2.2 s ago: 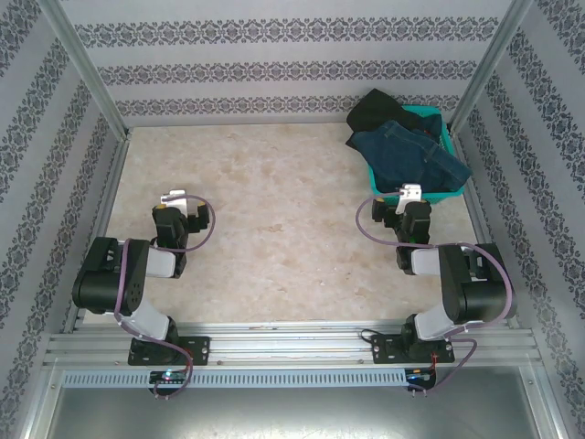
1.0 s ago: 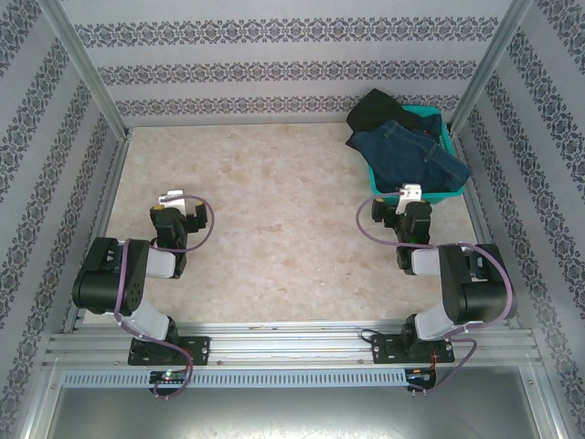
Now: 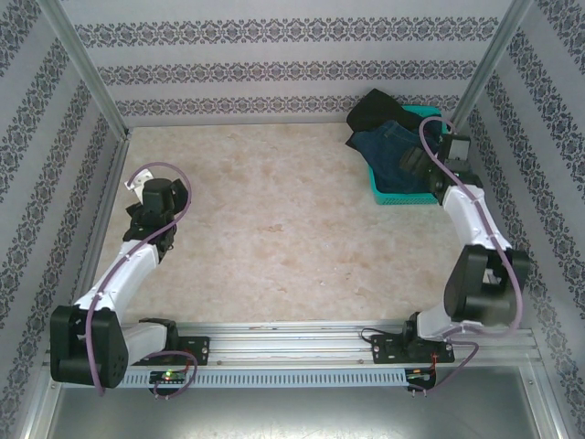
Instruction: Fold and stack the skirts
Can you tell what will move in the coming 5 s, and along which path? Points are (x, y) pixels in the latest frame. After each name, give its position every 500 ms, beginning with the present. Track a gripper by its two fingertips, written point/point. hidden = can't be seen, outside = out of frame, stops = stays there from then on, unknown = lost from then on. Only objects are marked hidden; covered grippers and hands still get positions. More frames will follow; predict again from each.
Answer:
blue denim skirt: (408, 158) (403, 156) (309, 129) (272, 192) (271, 208) (275, 209) (279, 210) (295, 209) (297, 209) (292, 196) (281, 164)
robot's left gripper: (142, 203)/(173, 186) (149, 195)/(179, 178) (168, 170)/(194, 154) (173, 178)/(199, 162) (186, 218)/(211, 201) (200, 258)/(219, 247) (211, 255)/(212, 255) (231, 250)/(232, 250) (233, 250)/(234, 250) (230, 248)/(231, 248) (188, 182)/(189, 181)
robot's right gripper: (411, 160)/(439, 176) (412, 165)/(413, 165) (327, 89)/(328, 89) (303, 170)/(318, 173) (290, 179)/(318, 183) (271, 162)/(297, 170) (283, 185)/(307, 197) (304, 183)/(329, 194) (286, 157)/(309, 161) (292, 163)/(292, 163) (329, 110)/(330, 110)

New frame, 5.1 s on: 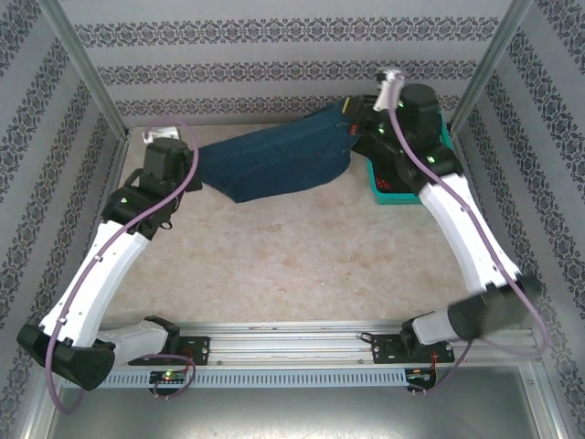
blue denim skirt: (279, 157) (261, 147) (243, 89) (248, 157) (250, 177) (251, 181) (249, 185) (249, 186) (255, 189) (261, 193) (261, 193)
robot's left gripper: (180, 165)/(182, 165) (165, 93)/(167, 93) (151, 30)/(152, 30) (163, 221)/(195, 212) (173, 206)/(199, 187) (202, 222)/(224, 203) (171, 222)/(196, 200) (153, 247)/(177, 225) (171, 250)/(193, 233) (196, 254)/(209, 247) (193, 244)/(202, 240)
robot's right gripper: (346, 102)/(346, 102) (333, 90)/(333, 90) (318, 46)/(319, 46) (320, 206)/(334, 209) (288, 176)/(312, 184) (284, 199)/(306, 213) (315, 212)/(330, 218) (314, 219)/(321, 221) (331, 221)/(332, 221) stops

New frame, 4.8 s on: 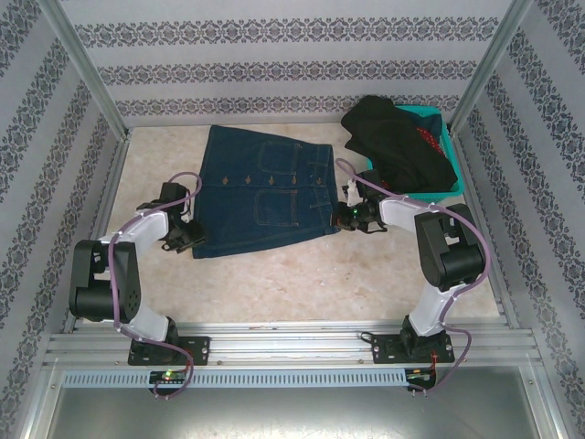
blue denim skirt: (261, 193) (261, 193) (260, 189) (258, 154) (257, 118) (257, 162) (257, 212) (255, 195) (257, 191) stops
robot's left gripper: (191, 245)/(204, 240) (193, 248)/(203, 243) (191, 235)/(192, 235) (159, 142)/(160, 142) (152, 56)/(153, 56) (168, 174)/(168, 173) (172, 240)/(172, 239) (174, 156)/(175, 155) (200, 132)/(200, 132) (196, 142)/(217, 135) (214, 157)/(239, 144)
robot's right gripper: (333, 223)/(333, 223) (333, 223)/(333, 223) (335, 209)/(336, 209) (356, 148)/(356, 148) (346, 84)/(347, 84) (331, 192)/(331, 192) (327, 248)/(327, 248) (330, 194)/(331, 194) (333, 184)/(333, 184) (333, 178)/(344, 184) (305, 175)/(327, 188)

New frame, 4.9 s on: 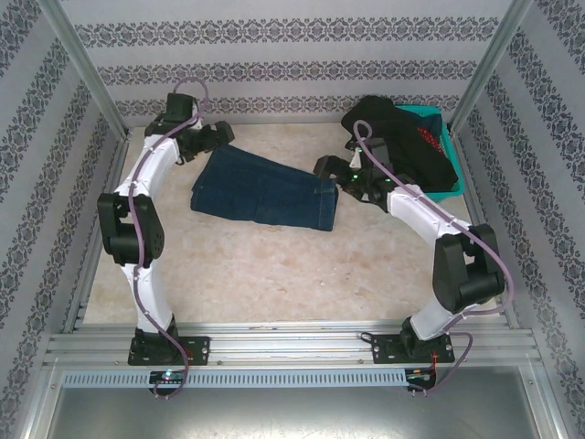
blue denim skirt: (258, 189) (258, 190) (249, 209) stops
robot's left gripper: (202, 151)/(228, 138) (222, 192)/(245, 178) (208, 223)/(234, 210) (208, 220)/(230, 200) (202, 244)/(223, 222) (205, 232)/(227, 212) (207, 244)/(228, 223) (198, 231)/(220, 212) (196, 219)/(218, 200) (195, 229)/(217, 211) (195, 229)/(217, 210)
robot's right gripper: (318, 169)/(340, 182) (289, 190)/(310, 205) (307, 203)/(332, 212) (286, 184)/(309, 193) (275, 178)/(297, 189) (280, 176)/(303, 187) (289, 206)/(313, 218) (303, 202)/(329, 210) (315, 192)/(333, 198) (305, 201)/(317, 207) (307, 197)/(320, 205)

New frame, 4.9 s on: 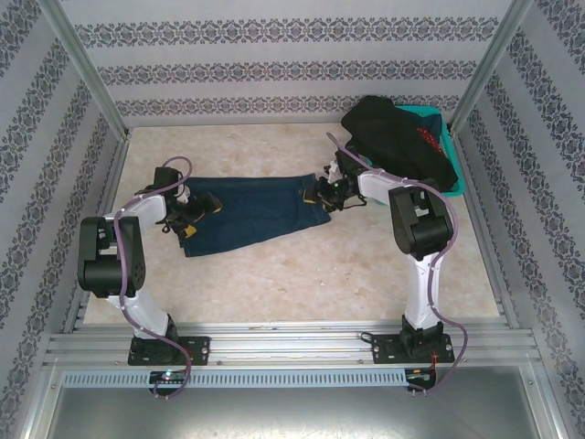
blue denim skirt: (249, 211) (250, 211) (254, 211) (254, 212) (248, 214) (243, 217) (250, 216) (265, 215) (272, 218) (268, 222) (267, 222)
robot's left gripper: (195, 229)/(217, 210) (195, 229)/(217, 210) (195, 229)/(217, 211) (222, 232)/(245, 216) (231, 228)/(254, 212) (192, 212)/(217, 196) (197, 224)/(204, 221) (232, 231)/(233, 231) (236, 231)/(236, 231) (232, 232)/(240, 228) (215, 220)/(227, 214)
robot's right gripper: (305, 200)/(314, 205) (313, 204)/(328, 210) (306, 206)/(307, 206) (331, 193)/(332, 194) (274, 192)/(276, 192) (277, 214)/(278, 214) (280, 212)/(281, 213) (321, 187)/(323, 187) (281, 194)/(283, 194) (271, 209)/(274, 210) (246, 208)/(258, 209)

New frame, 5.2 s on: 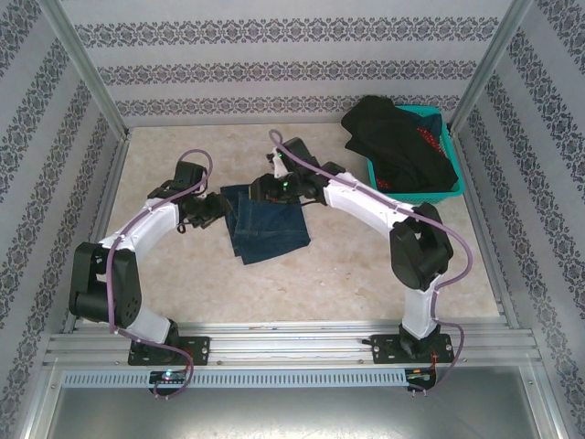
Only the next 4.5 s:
robot's left gripper: (217, 217)/(227, 210) (251, 220)/(259, 214) (251, 199)/(262, 194) (249, 216)/(263, 208) (261, 242)/(273, 232) (252, 243)/(264, 234) (251, 243)/(265, 233) (257, 243)/(276, 227) (257, 250)/(277, 232) (251, 248)/(274, 235)
robot's right gripper: (253, 195)/(266, 197) (277, 195)/(280, 195) (264, 228)/(270, 230) (294, 191)/(305, 191) (275, 192)/(284, 191) (261, 170)/(266, 168) (292, 193)/(303, 191) (300, 224)/(313, 226) (306, 222)/(306, 222) (316, 222)/(317, 223)

